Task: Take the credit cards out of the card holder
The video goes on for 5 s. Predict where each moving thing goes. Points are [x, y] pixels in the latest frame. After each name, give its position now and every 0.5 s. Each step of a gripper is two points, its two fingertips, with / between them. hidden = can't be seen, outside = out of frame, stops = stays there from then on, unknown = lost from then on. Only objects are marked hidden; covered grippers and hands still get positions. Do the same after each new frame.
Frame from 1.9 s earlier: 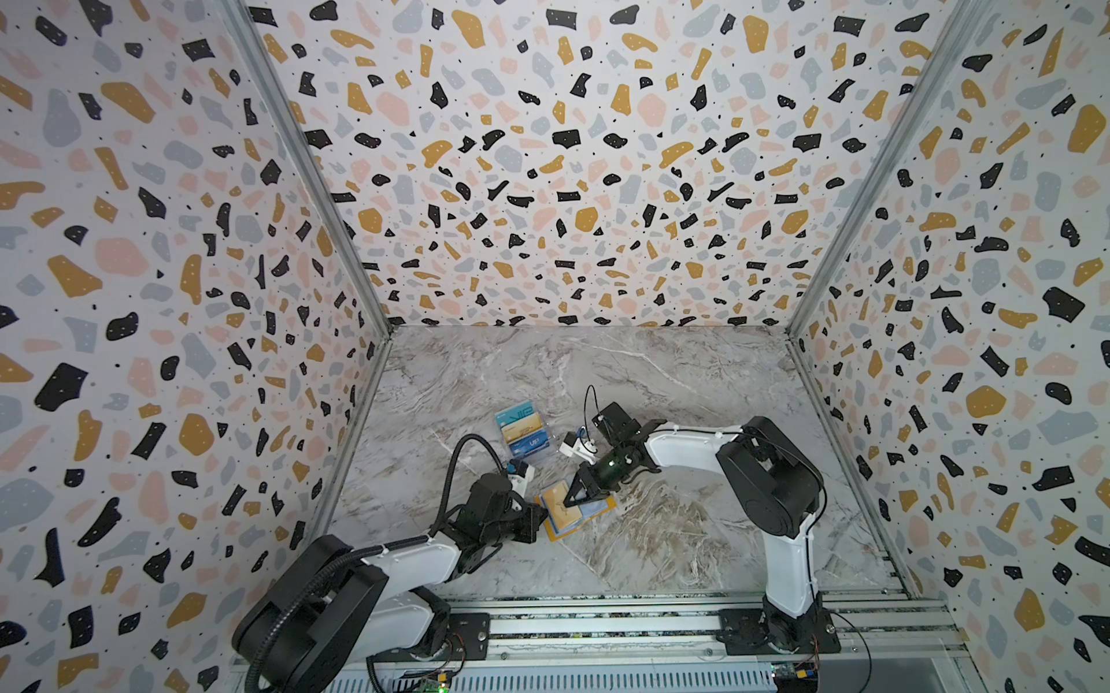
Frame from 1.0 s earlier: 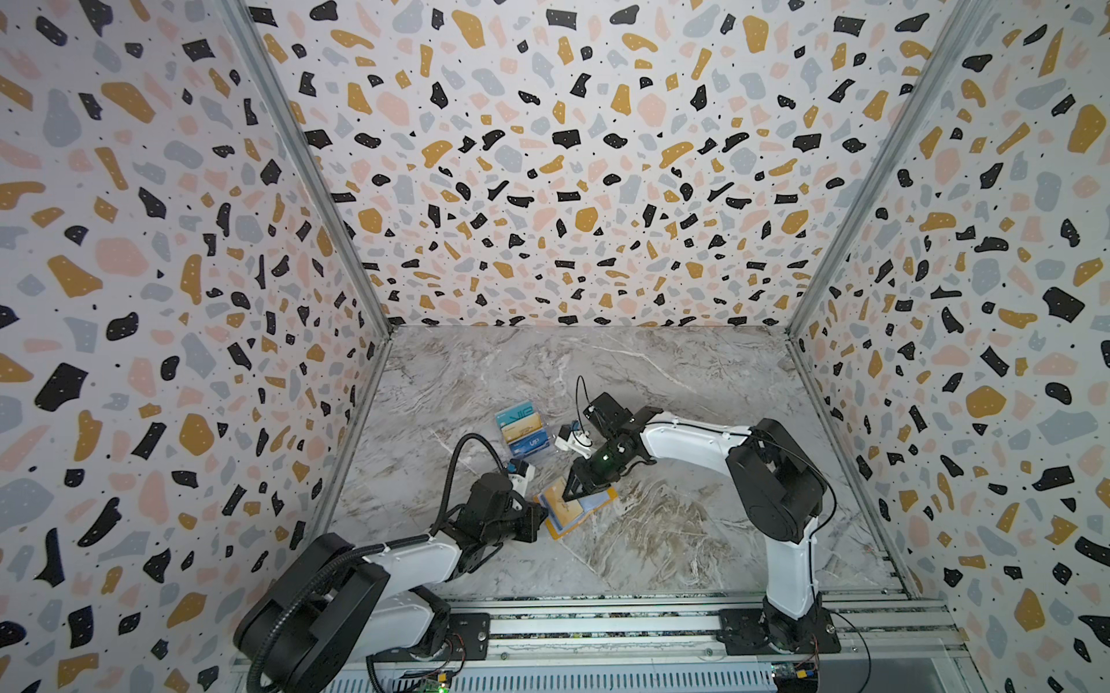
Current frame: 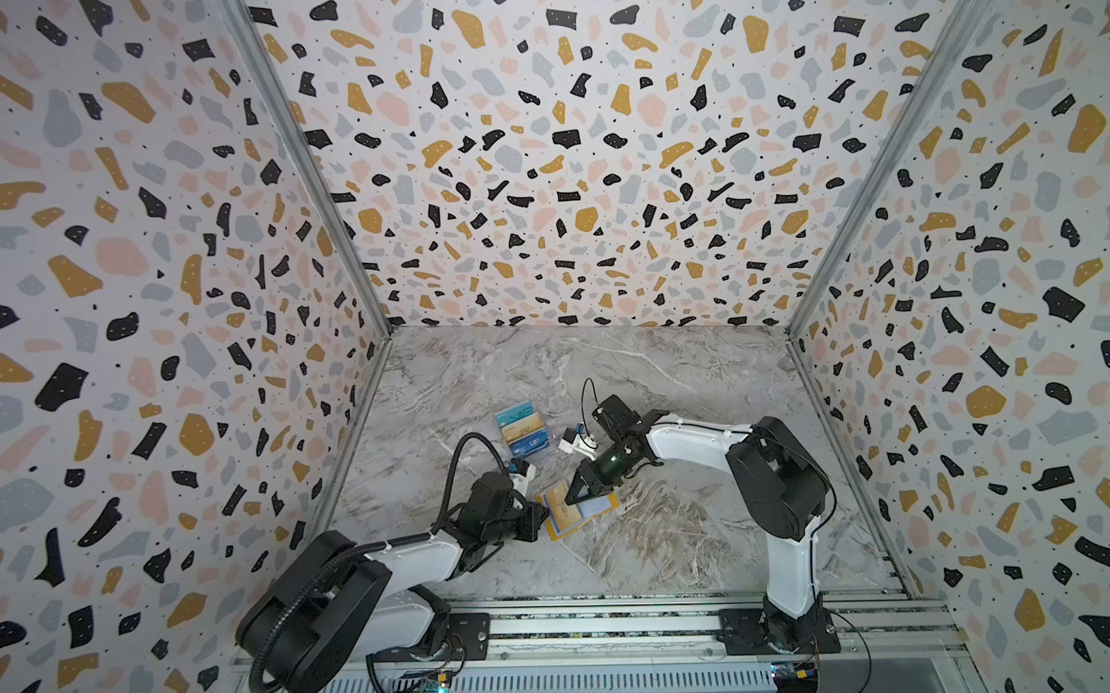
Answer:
yellow credit card: [564, 504] [566, 502] [568, 500] [571, 497] [578, 487] [588, 483] [591, 467] [583, 472] [585, 483] [587, 478] [578, 451]
robot's left gripper: [547, 513]/[547, 513] [548, 512]/[548, 512] [548, 512]/[548, 512] [548, 512]/[548, 512] [549, 511]/[549, 511] [546, 510]/[550, 511] [542, 477]/[559, 482] [564, 469]/[577, 479] [576, 485]/[579, 488] [579, 475]/[579, 475] [568, 445]/[568, 445]
robot's right gripper: [566, 503]/[571, 503] [559, 506]/[563, 505] [559, 510]/[563, 509] [566, 501]/[570, 500] [573, 491]/[574, 491] [593, 483]/[593, 483] [594, 464]/[594, 464] [588, 473]/[588, 473] [590, 489]/[589, 489] [596, 490]/[596, 474] [596, 459]/[599, 446]

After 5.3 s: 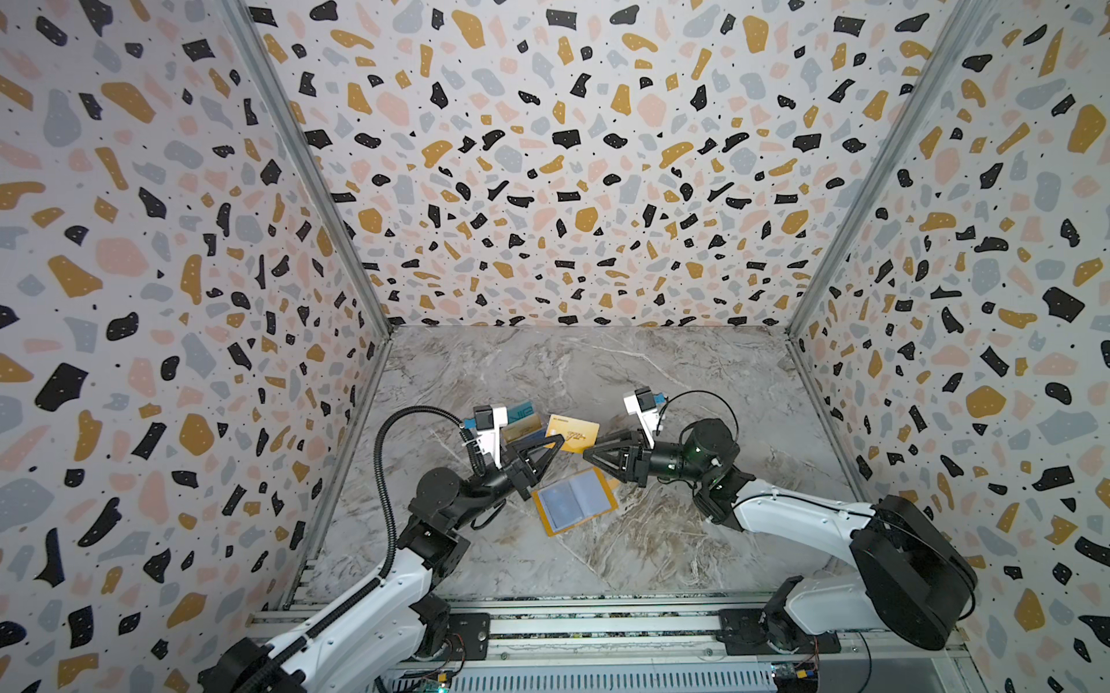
yellow credit card: [572, 433] [577, 427] [593, 430] [587, 456] [573, 469] [566, 461] [543, 440] [523, 424] stops
robot's left gripper: [560, 435]/[560, 435] [558, 431]/[561, 434] [550, 414]/[567, 427] [565, 439]/[575, 456] [569, 466]/[572, 473] [568, 462]/[568, 462] [532, 431]/[532, 431] [517, 413]/[517, 413] [520, 414]/[520, 414] stops
robot's right gripper: [585, 450]/[585, 443] [587, 438]/[587, 437] [608, 432]/[608, 432] [604, 462]/[604, 462] [589, 472]/[589, 471] [596, 476]/[599, 455] [633, 448]/[662, 424] [647, 435]/[682, 416] stops

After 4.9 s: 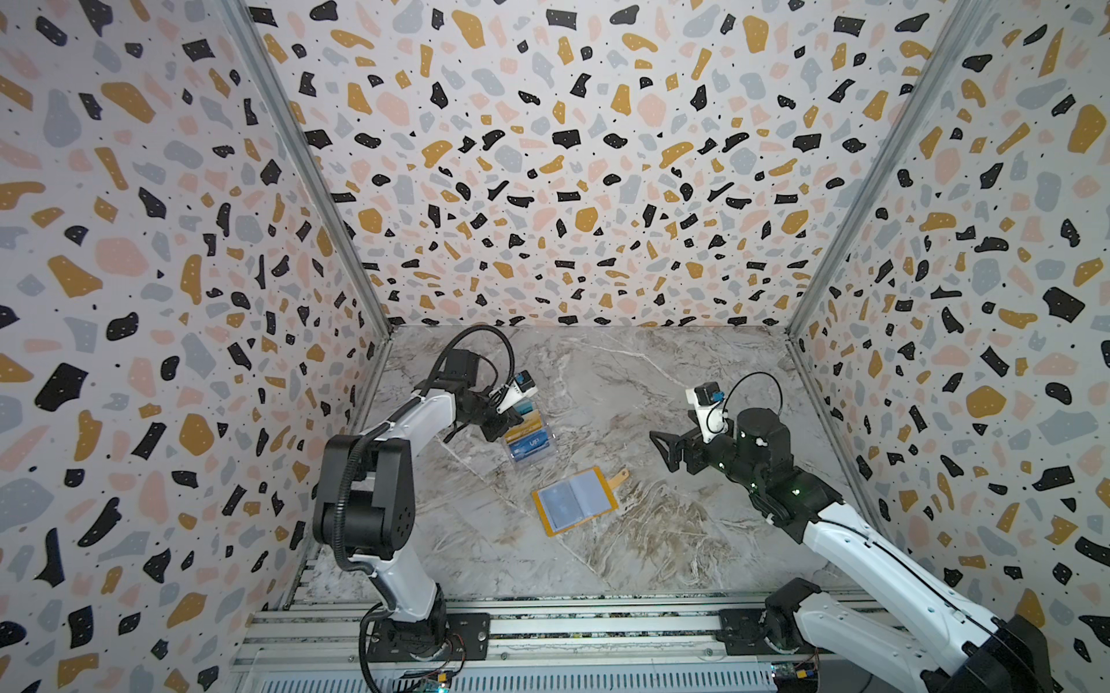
robot's left gripper: [521, 421]/[521, 421] [521, 425]/[522, 425] [519, 421]/[521, 425] [507, 383]/[516, 392] [513, 428]/[528, 434] [529, 469]/[540, 471] [534, 492]/[537, 492] [542, 497]/[542, 497] stops
robot's right gripper: [653, 433]/[689, 414] [653, 433]/[689, 414] [653, 433]/[689, 414] [648, 429]/[683, 410] [628, 441]/[658, 420] [590, 484]/[617, 461] [566, 504]/[593, 480] [553, 508]/[579, 483] [551, 511]/[575, 488] [556, 504]/[574, 488] [573, 492]/[588, 480]

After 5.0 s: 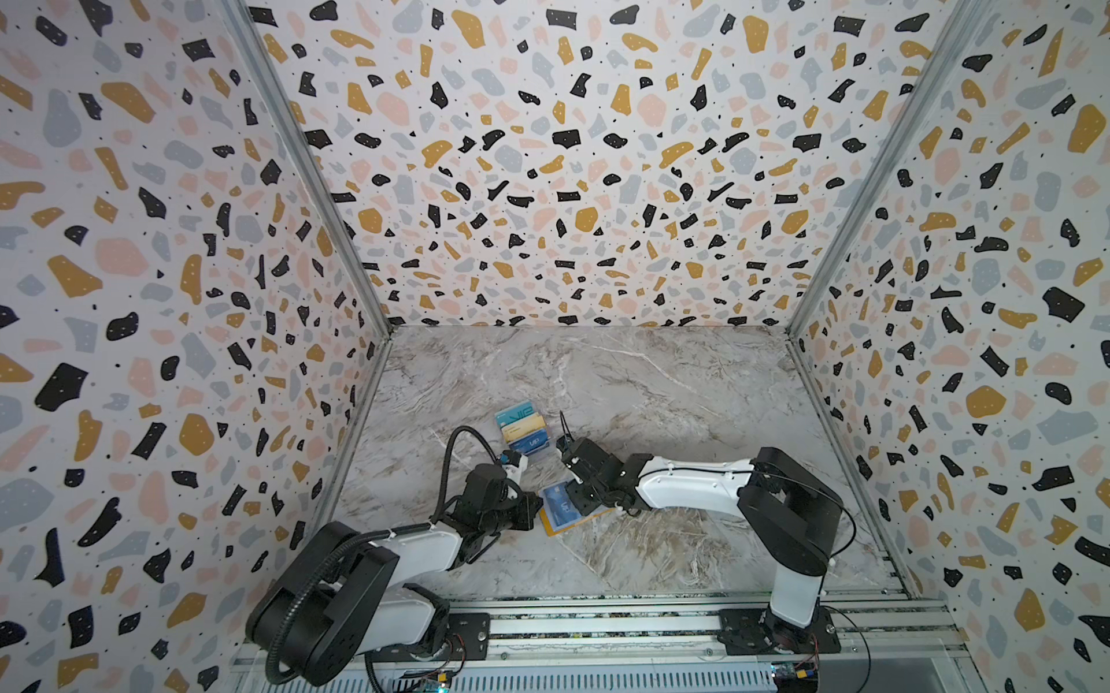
robot's right gripper: [573, 492]/[588, 480] [592, 482]/[606, 472] [604, 472]/[618, 463] [575, 499]/[583, 494] [570, 502]/[577, 499] [568, 505]/[574, 503] [565, 505]/[570, 504] [559, 501]/[563, 500] [556, 504]/[560, 504] [560, 507]/[563, 507] [564, 502]/[566, 502]

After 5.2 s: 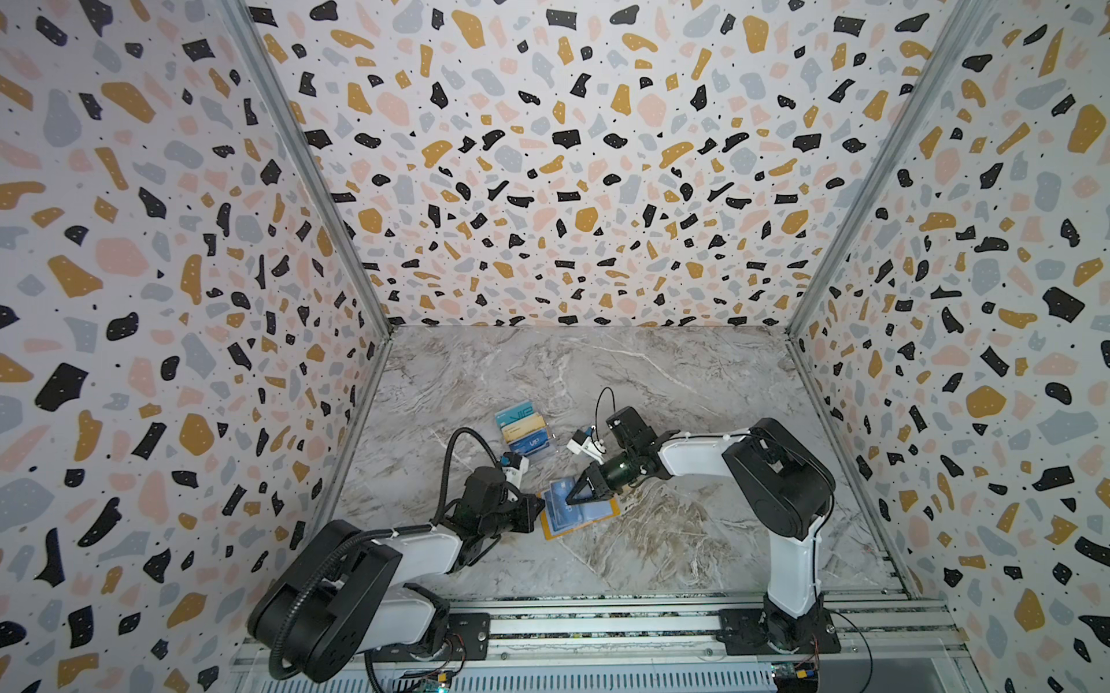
blue credit card: [565, 501] [572, 497] [578, 494] [587, 482] [589, 475] [586, 476] [585, 467] [581, 448] [572, 431] [581, 422] [597, 434]
robot's left gripper: [543, 504]/[543, 504] [543, 504]/[543, 504] [543, 505]/[543, 505] [536, 493]/[550, 496] [556, 462]/[570, 469] [566, 468]/[575, 474] [577, 472]/[577, 472] [568, 447]/[568, 447] [555, 431]/[555, 431] [551, 431]/[554, 434] [546, 416]/[563, 424]
robot's right gripper: [567, 501]/[569, 501] [573, 496]/[575, 496] [581, 496]/[581, 496] [596, 483]/[596, 483] [592, 476]/[592, 476] [589, 482]/[589, 482] [588, 476]/[588, 472] [601, 469]/[605, 458] [578, 447]/[578, 442] [581, 438]/[581, 438] [607, 433]/[607, 432]

